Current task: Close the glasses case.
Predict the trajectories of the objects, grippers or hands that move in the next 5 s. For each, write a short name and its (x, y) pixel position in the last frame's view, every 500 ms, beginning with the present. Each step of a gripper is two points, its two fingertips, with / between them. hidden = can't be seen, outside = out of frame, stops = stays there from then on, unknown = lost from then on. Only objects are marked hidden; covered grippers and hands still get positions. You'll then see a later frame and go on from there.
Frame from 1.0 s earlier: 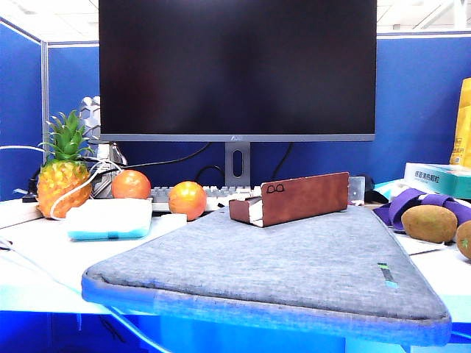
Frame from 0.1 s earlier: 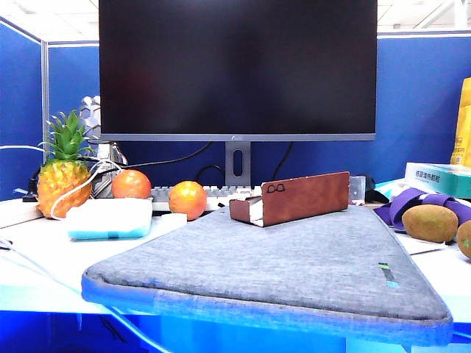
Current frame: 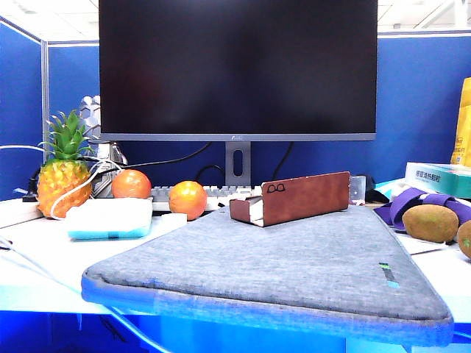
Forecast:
brown leather glasses case: (291, 200) (291, 200) (291, 200) (291, 200) (291, 200) (291, 200) (287, 199) (280, 204) stops
robot's left gripper: outside outside (12, 31)/(38, 18) (102, 81)/(127, 72) (148, 90)/(174, 84) (152, 81)/(178, 76) (155, 94)/(181, 89) (158, 101)/(183, 98) outside outside outside
robot's right gripper: outside outside (422, 18)/(423, 19) (341, 114)/(343, 115) (311, 170)/(313, 171) (317, 185)/(318, 185) (298, 181)/(300, 181) (268, 156)/(269, 157) outside outside (462, 44)/(463, 45)

